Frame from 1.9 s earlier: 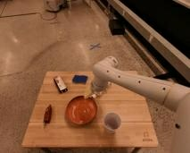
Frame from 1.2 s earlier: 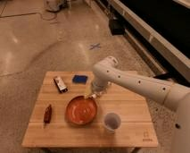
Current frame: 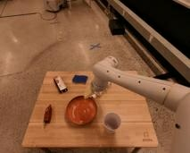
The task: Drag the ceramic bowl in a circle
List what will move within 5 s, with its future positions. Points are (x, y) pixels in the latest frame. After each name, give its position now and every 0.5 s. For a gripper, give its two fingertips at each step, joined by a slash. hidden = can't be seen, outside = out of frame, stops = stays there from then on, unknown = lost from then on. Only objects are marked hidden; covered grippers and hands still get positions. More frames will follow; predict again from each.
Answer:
orange ceramic bowl: (81, 110) (81, 110) (81, 110) (81, 110) (84, 108) (82, 112) (79, 117) (74, 120) (75, 113) (75, 105) (76, 97)
robot's right gripper: (102, 92)/(84, 98) (103, 93)/(86, 99) (105, 96)/(88, 102) (101, 100)/(89, 105) (97, 103)/(94, 104) (99, 105)/(98, 106) (96, 112)/(95, 113) (86, 112)/(85, 113) (78, 106)/(77, 107) (78, 97)/(77, 98) (87, 90)/(86, 91)

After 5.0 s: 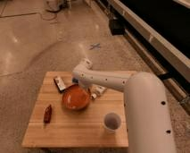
orange ceramic bowl: (76, 97) (86, 100) (93, 105) (87, 116) (76, 123) (67, 122) (63, 115) (68, 103) (79, 98) (82, 101) (85, 104)
robot's right gripper: (87, 90)/(86, 91) (99, 92)/(98, 93) (104, 98)/(103, 99) (99, 108)/(98, 109) (88, 113)/(87, 114) (75, 111)/(74, 112) (71, 103)/(70, 104) (77, 93)/(76, 94) (88, 90)/(87, 91) (94, 93)/(93, 95) (98, 93)/(90, 101)

